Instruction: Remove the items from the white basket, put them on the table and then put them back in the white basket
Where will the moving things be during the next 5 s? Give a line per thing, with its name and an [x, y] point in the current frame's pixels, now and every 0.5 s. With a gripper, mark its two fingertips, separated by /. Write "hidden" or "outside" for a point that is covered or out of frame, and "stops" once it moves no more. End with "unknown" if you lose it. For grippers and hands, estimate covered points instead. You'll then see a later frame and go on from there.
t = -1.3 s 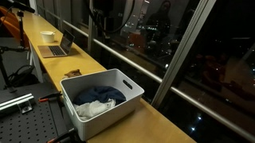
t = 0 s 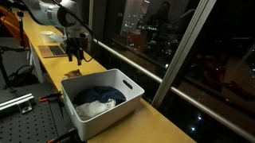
brown plush toy: [74, 78] [74, 78] [74, 78] [76, 79] [81, 80] [88, 70] [96, 59] [105, 53] [107, 58] [102, 71] [98, 84]
gripper: [80, 65]/[71, 61] [77, 69]/[68, 66] [79, 78]/[71, 74] [81, 82]/[74, 77] [82, 81]/[79, 79] [88, 70]/[87, 69] [100, 50]/[99, 49] [114, 45]/[113, 45] [114, 53]/[110, 50] stops

